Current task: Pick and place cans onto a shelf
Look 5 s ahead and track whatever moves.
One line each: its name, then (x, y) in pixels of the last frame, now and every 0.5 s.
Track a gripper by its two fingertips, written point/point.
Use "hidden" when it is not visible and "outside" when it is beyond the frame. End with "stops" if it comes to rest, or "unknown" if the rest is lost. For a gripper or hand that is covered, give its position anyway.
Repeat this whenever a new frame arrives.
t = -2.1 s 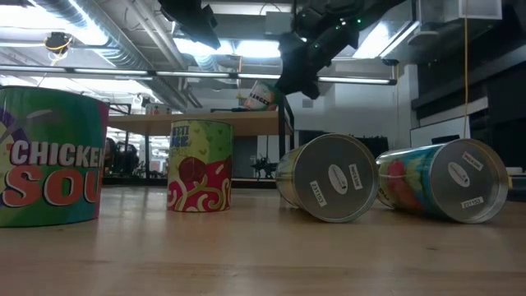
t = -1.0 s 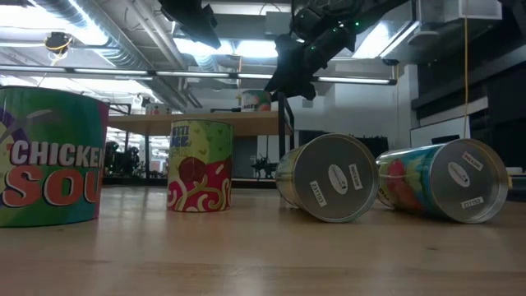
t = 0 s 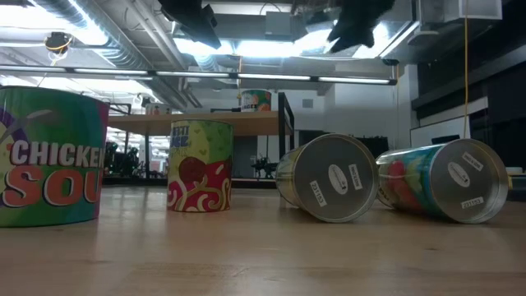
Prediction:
oranges can: (256, 102) (256, 102) (256, 102) (256, 102) (256, 102) (256, 102) (256, 102) (251, 102) (242, 98) (198, 71) (131, 68)
robot's left gripper: (219, 46)/(216, 42) (219, 46)/(216, 41) (256, 17)/(256, 14) (272, 21)/(274, 19) (268, 76)/(269, 75) (259, 86)/(260, 85) (254, 91)/(255, 90) (250, 94)/(251, 93) (248, 91)/(248, 91) (202, 55)/(202, 55) (142, 51)/(142, 51)
robot's right gripper: (331, 40)/(334, 51) (397, 32)/(396, 48) (384, 52)/(382, 67) (373, 50)/(370, 66) stops

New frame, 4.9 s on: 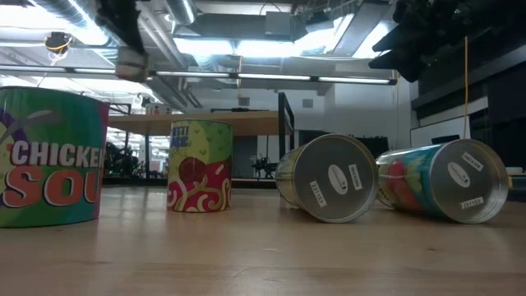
oranges can: (131, 64) (130, 84) (126, 97) (125, 100) stops
robot's left gripper: (144, 53)/(144, 53) (140, 76)/(140, 76) (137, 90)/(137, 90) (137, 92)/(137, 92) (136, 93)/(138, 93) (135, 93)/(139, 92) (140, 88)/(144, 88) (164, 57)/(166, 52) (167, 36)/(165, 25) (137, 57)/(129, 43) (104, 95)/(90, 83)

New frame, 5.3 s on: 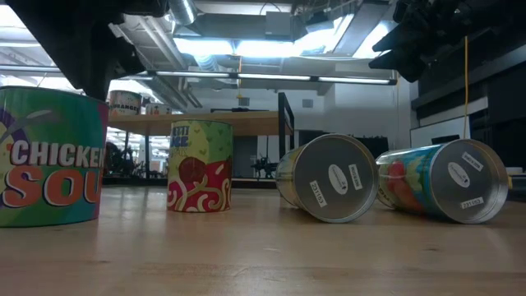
green chicken soup can: (48, 156) (48, 156) (51, 156) (74, 126) (98, 95) (161, 48) (200, 45) (197, 69) (191, 96) (190, 99) (190, 101)
robot's left gripper: (97, 100)/(82, 87) (106, 99)/(92, 88) (99, 129)/(84, 120) (94, 126)/(92, 125) (111, 103)/(110, 102) (186, 21)/(185, 20) (210, 21)/(210, 21) (185, 59)/(186, 59) (189, 85)/(190, 84) (190, 94)/(190, 94) (190, 94)/(190, 94)

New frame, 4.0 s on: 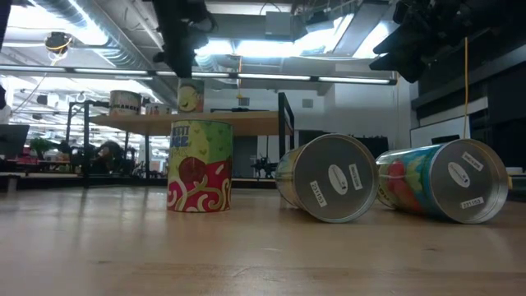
robot's left gripper: (189, 85)/(190, 84) (190, 94)/(190, 94) (190, 94)/(190, 94) (186, 95)/(189, 94) (194, 89)/(197, 89) (216, 55)/(218, 52) (237, 23)/(237, 18) (245, 25)/(242, 17) (234, 93)/(230, 90) (233, 113)/(228, 110) (228, 114)/(221, 111)

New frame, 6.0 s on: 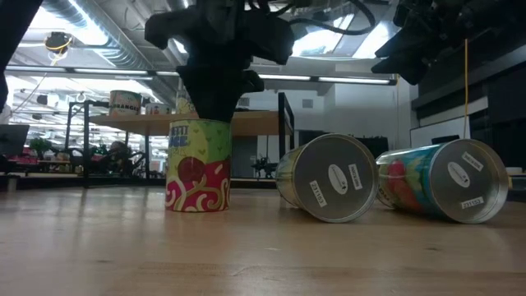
green and red spaghetti sauce can: (198, 165) (201, 165) (205, 123) (196, 81) (172, 73) (162, 83) (163, 89) (163, 95) (166, 97) stops
robot's left gripper: (217, 140)/(210, 139) (214, 140)/(212, 140) (210, 106)/(210, 106) (194, 59)/(193, 59) (165, 57)/(165, 57) (147, 80)/(148, 79) (153, 85)/(153, 85) (159, 85)/(160, 85) stops

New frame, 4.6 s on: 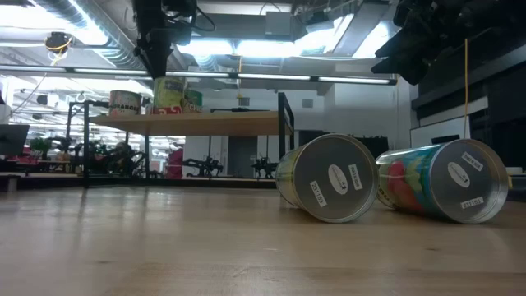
yellow can: (325, 178) (325, 178) (325, 178) (325, 178) (325, 178) (325, 178) (325, 178) (325, 178) (323, 178) (312, 178) (304, 178)
robot's left gripper: (161, 85)/(163, 85) (160, 84)/(162, 83) (164, 46)/(165, 43) (173, 17)/(172, 9) (179, 44)/(175, 36) (172, 50)/(167, 43) (173, 48)/(168, 40) (173, 48)/(168, 40) (173, 48)/(168, 40) (185, 57)/(180, 49) (210, 92)/(206, 85)
robot's right gripper: (376, 56)/(373, 71) (376, 56)/(373, 71) (376, 56)/(373, 71) (377, 39)/(372, 59) (352, 4)/(340, 32) (329, 62)/(317, 85) (322, 112)/(312, 126) (322, 144)/(311, 158) (327, 159)/(314, 173) (330, 145)/(316, 161) (357, 94)/(332, 119)

